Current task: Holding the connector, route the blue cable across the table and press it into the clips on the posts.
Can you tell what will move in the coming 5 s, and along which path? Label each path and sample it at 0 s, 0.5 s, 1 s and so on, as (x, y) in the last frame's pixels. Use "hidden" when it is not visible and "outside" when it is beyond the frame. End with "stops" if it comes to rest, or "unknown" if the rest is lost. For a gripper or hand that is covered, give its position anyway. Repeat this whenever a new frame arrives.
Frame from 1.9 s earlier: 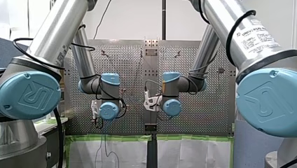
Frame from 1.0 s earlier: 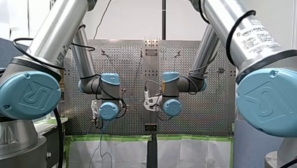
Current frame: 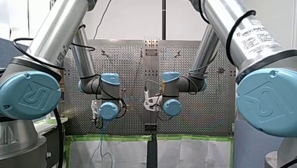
blue cable: (106, 135) (106, 135) (106, 135) (106, 135) (106, 135) (106, 135) (106, 135) (105, 134) (102, 132) (103, 129) (105, 126)
robot's left gripper: (121, 101) (121, 101) (121, 101) (121, 101) (121, 101) (121, 101) (121, 101) (121, 101) (112, 103) (113, 90) (114, 84)
robot's right gripper: (159, 100) (159, 100) (159, 100) (159, 100) (159, 100) (159, 100) (159, 100) (159, 100) (161, 99) (161, 101) (155, 82)

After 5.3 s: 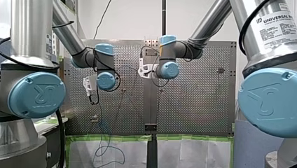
blue cable: (106, 123) (102, 120) (98, 117) (94, 114) (91, 110) (92, 109) (92, 109) (93, 110) (95, 110) (98, 109) (100, 108)
robot's left gripper: (111, 78) (105, 69) (100, 66) (93, 62) (93, 56) (93, 53) (93, 52) (94, 54) (94, 54) (95, 54) (97, 58)
robot's right gripper: (150, 73) (146, 72) (140, 69) (134, 63) (132, 52) (134, 52) (131, 55) (131, 57) (132, 58) (132, 56) (132, 53)

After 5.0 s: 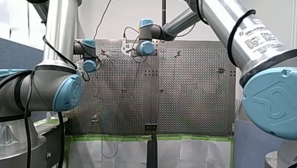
robot's left gripper: (97, 58) (97, 59) (98, 60) (94, 63) (91, 62) (93, 64) (94, 63) (101, 57) (106, 50) (109, 49) (112, 53)
robot's right gripper: (132, 53) (133, 47) (135, 45) (136, 44) (133, 47) (130, 58) (132, 60) stops

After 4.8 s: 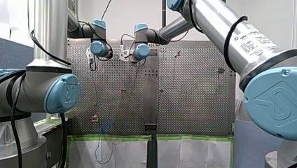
blue cable: (102, 110) (101, 110) (99, 111) (102, 109) (104, 106) (103, 103) (103, 101) (103, 100) stops
robot's left gripper: (111, 53) (112, 53) (111, 56) (110, 65) (110, 77) (109, 81) (109, 90) (111, 89) (113, 94) (114, 90) (113, 91)
robot's right gripper: (132, 60) (132, 60) (132, 61) (132, 67) (133, 72) (133, 81) (134, 84) (136, 86) (136, 89) (140, 91) (144, 91)

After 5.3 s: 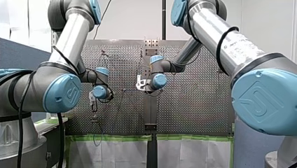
robot's left gripper: (112, 95) (111, 94) (110, 97) (110, 90) (110, 92) (116, 93) (119, 90) (128, 80) (136, 86) stops

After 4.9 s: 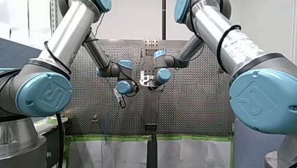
blue cable: (109, 96) (110, 96) (110, 96) (110, 93) (110, 90) (108, 87) (101, 84) (105, 85) stops
robot's left gripper: (137, 86) (134, 92) (133, 92) (132, 82) (131, 71) (129, 58) (131, 49) (133, 56) (135, 55) (133, 58) (133, 60)
robot's right gripper: (150, 88) (150, 88) (149, 88) (150, 79) (152, 68) (154, 51) (154, 51) (156, 51) (159, 51) (164, 54) (165, 54)

